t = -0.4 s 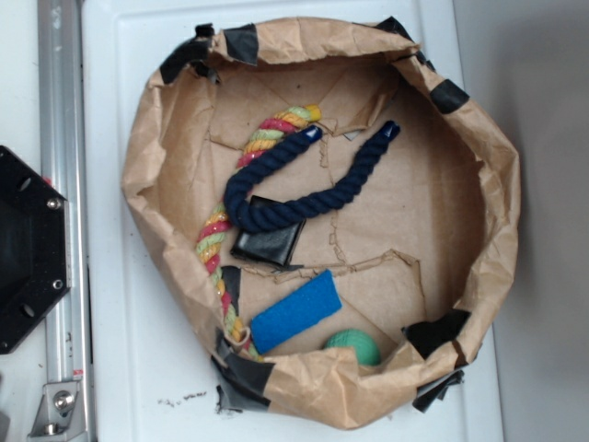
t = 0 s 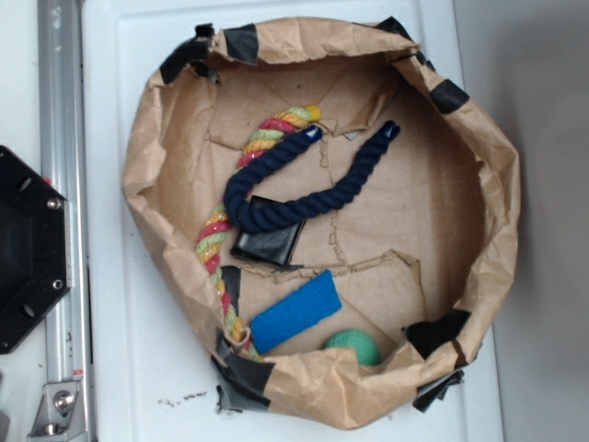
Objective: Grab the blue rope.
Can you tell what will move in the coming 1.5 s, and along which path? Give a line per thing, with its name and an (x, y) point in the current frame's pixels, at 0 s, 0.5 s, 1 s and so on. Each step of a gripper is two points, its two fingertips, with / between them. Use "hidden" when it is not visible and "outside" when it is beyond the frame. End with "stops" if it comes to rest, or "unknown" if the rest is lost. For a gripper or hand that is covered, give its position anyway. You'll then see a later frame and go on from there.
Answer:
dark blue rope: (304, 182) hidden hidden (304, 197)
black robot gripper: outside (318, 120)/(313, 212) (334, 149)/(328, 234) (331, 185)/(325, 234)

